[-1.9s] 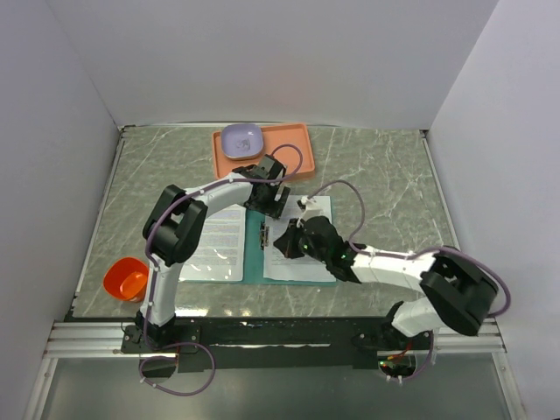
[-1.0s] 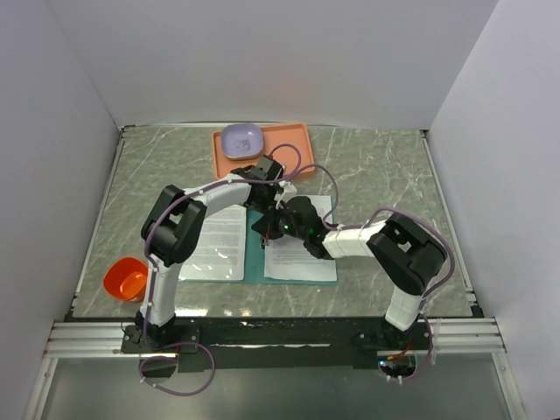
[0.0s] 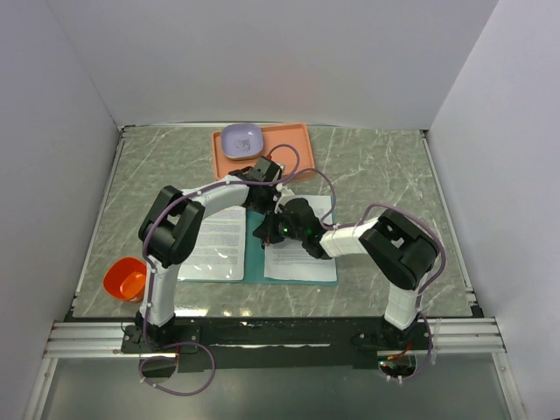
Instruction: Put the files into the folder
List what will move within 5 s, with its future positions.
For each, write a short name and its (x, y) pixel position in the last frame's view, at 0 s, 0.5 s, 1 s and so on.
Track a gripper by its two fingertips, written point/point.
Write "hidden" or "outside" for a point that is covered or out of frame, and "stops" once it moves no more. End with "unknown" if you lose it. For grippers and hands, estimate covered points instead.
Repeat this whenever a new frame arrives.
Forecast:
robot's left gripper: (251, 208)/(275, 217) (250, 209)/(274, 217) (249, 209)/(274, 217) (248, 209)/(272, 217) (249, 208)/(272, 217) (249, 208)/(271, 216) (248, 207)/(270, 216) (249, 207)/(270, 216) (247, 208)/(268, 218) (247, 205)/(269, 215) (237, 189)/(261, 198)
robot's right gripper: (254, 233)/(254, 233) (252, 238)/(252, 238) (253, 241)/(253, 241) (256, 241)/(256, 241) (256, 240)/(256, 240) (258, 242)/(258, 242) (257, 242)/(257, 242) (257, 243)/(257, 243) (256, 243)/(256, 243) (257, 244)/(258, 244) (254, 232)/(263, 233)

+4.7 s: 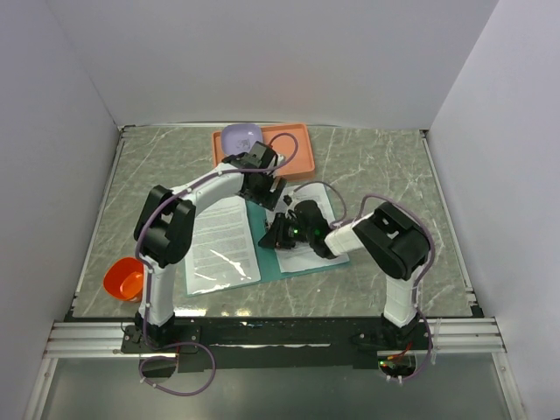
robot's left gripper: (249, 199)/(272, 209) (217, 175)/(243, 183) (197, 193)/(223, 200) (191, 189)/(217, 196) (170, 187)/(198, 192) (158, 200)/(186, 204) (155, 207)/(184, 211) (156, 212)/(184, 216) (156, 213)/(184, 217) (154, 212)/(180, 211) (172, 209)/(192, 206)
robot's right gripper: (259, 242)/(262, 243) (244, 225)/(256, 223) (240, 285)/(257, 262) (260, 253)/(283, 236) (260, 224)/(281, 216) (263, 233)/(279, 227) (265, 234)/(277, 230) (268, 231)/(276, 229) (268, 231)/(273, 231) (268, 233)/(272, 234) (266, 235)/(270, 236)

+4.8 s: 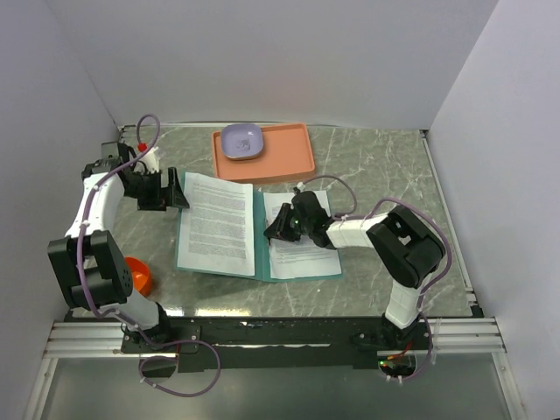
teal folder with printed sheets: (260, 229) (259, 229) (259, 232) (262, 236) (279, 242) (283, 241) (278, 241) (280, 246) (280, 246) (277, 244) (272, 244)
robot's left gripper: (166, 209)/(188, 205) (183, 205)/(201, 201) (209, 194)/(226, 192) (217, 183)/(234, 182) (246, 188)/(261, 188) (273, 196)/(283, 198) (284, 199)/(293, 200) (292, 209)/(301, 211) (239, 226)/(257, 236) (240, 229)/(257, 239) (235, 230)/(252, 242)
robot's right gripper: (266, 235)/(270, 236) (266, 234)/(270, 236) (253, 241)/(265, 245) (258, 240)/(280, 247) (323, 234)/(341, 249) (313, 231)/(329, 246) (313, 234)/(328, 250) (330, 235)/(346, 252) (313, 237)/(329, 249) (300, 232)/(315, 242) (294, 232)/(309, 240)

